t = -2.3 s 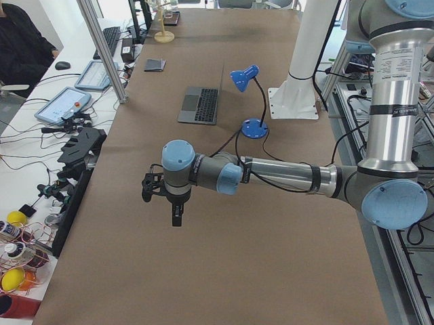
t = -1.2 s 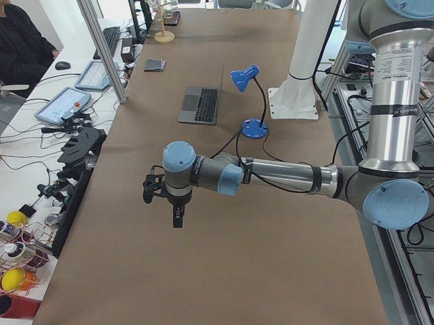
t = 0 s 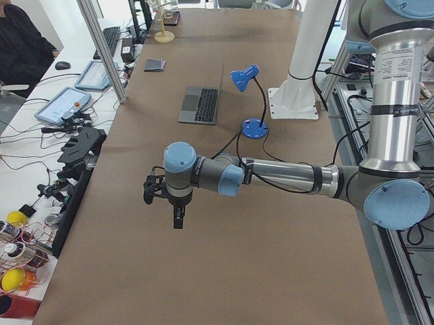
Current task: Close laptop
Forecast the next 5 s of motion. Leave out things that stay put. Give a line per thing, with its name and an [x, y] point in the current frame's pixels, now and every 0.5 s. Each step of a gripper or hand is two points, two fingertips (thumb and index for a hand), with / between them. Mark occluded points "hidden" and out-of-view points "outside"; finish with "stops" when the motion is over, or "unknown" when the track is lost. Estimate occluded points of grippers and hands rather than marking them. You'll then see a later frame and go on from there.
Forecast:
robot's left gripper: [179, 225]/[181, 202] [179, 225]/[181, 202] [178, 225]/[181, 202] [179, 225]/[181, 202] [176, 221]/[179, 198] [163, 204]/[168, 182] [167, 164]/[170, 148] [186, 134]/[186, 134] [212, 115]/[212, 115] [221, 113]/[221, 113] [225, 110]/[225, 110]
robot's right gripper: [208, 4]/outside [208, 4]/outside [208, 4]/outside [208, 4]/outside [208, 3]/outside [202, 9]/[202, 5] [204, 24]/[205, 21] [217, 35]/[217, 35] [231, 44]/[231, 44] [240, 55]/[240, 55] [244, 62]/[244, 62]

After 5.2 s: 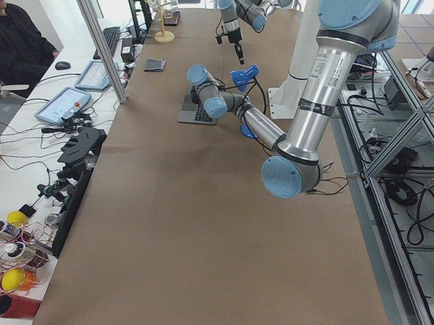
robot's left gripper: [227, 105]/[227, 105] [230, 102]/[230, 102] [230, 100]/[230, 100] [228, 97]/[228, 97] [218, 94]/[218, 94] [202, 92]/[202, 92] [193, 99]/[193, 99] [192, 103]/[192, 103] [190, 109]/[190, 109] [189, 108]/[189, 108] [180, 111]/[182, 103]
robot's right gripper: [243, 65]/[243, 65] [236, 67]/[236, 67] [230, 70]/[230, 70] [228, 69]/[228, 69] [224, 70]/[224, 70] [213, 71]/[213, 71] [201, 76]/[201, 76] [195, 81]/[195, 81] [192, 89]/[192, 89] [189, 88]/[189, 88] [183, 74]/[183, 74]

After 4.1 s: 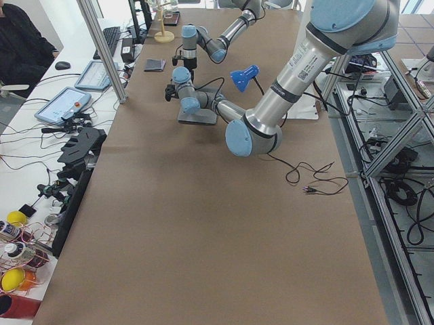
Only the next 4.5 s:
stick with green handle: hidden hidden hidden hidden hidden hidden hidden [24, 26] [24, 59] [34, 93]
hand on the left: outside outside outside outside outside outside outside [23, 47]/[31, 48] [13, 56]/[22, 57] [12, 64]/[20, 66]
hand on the right: [54, 55]/[57, 57] [54, 55]/[57, 57] [54, 55]/[57, 57] [54, 55]/[57, 57] [54, 55]/[57, 57] [54, 55]/[57, 57] [48, 57]/[51, 60] [43, 62]/[46, 65] stops
robot's left gripper: [190, 109]/[190, 109] [189, 108]/[189, 108] [177, 113]/[179, 103] [166, 129]/[168, 113] [171, 162]/[173, 144] [180, 209]/[187, 188] [194, 227]/[199, 204] [195, 234]/[199, 211] [195, 237]/[199, 213] [196, 238]/[200, 215]
robot's right gripper: [192, 89]/[192, 89] [188, 86]/[188, 86] [182, 71]/[182, 71] [178, 50]/[180, 47] [187, 31]/[187, 26] [201, 12]/[199, 5] [212, 8]/[210, 2] stops

